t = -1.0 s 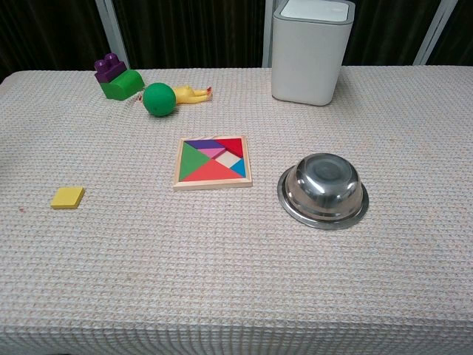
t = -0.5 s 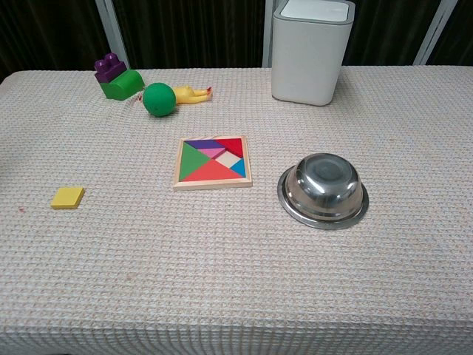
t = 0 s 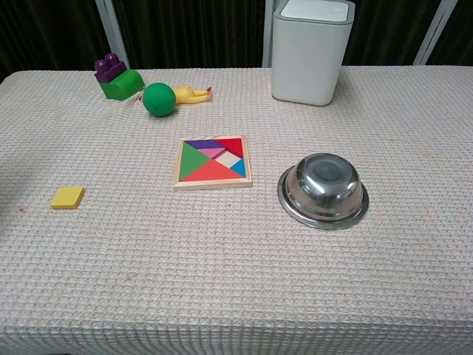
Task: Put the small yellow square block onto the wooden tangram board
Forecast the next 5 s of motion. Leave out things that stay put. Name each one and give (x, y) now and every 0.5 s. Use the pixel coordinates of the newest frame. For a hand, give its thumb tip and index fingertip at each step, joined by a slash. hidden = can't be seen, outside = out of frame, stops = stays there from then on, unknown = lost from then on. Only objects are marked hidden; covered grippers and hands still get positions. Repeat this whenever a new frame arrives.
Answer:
yellow square block: (67, 197) (67, 197) (67, 197) (67, 197) (67, 197) (67, 197) (69, 198) (75, 188) (112, 151) (162, 139) (193, 141)
robot hand: outside (23, 227)/(55, 159) (41, 221)/(67, 167) (53, 218)/(75, 175) (58, 212)/(76, 181) (61, 212)/(77, 185) (65, 211)/(77, 187) (70, 198)/(81, 176) (107, 161)/(118, 140) (155, 148)/(170, 129) (186, 149)/(201, 132)

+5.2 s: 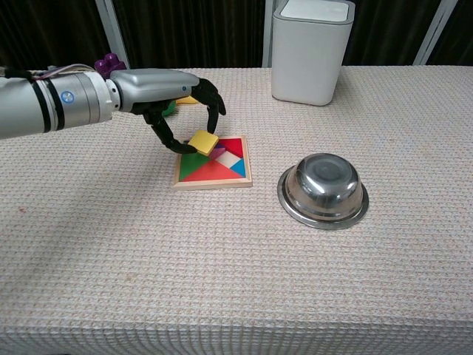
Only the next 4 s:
yellow square block: (203, 143) (212, 151) (222, 154) (225, 156) stops
robot hand: (196, 150)/(211, 133) (204, 158)/(220, 141) (215, 163)/(230, 144) (217, 166)/(232, 146) (215, 163)/(242, 137) (217, 158)/(243, 132) (222, 160)/(247, 134) (215, 152)/(241, 122) (171, 126)/(202, 78)

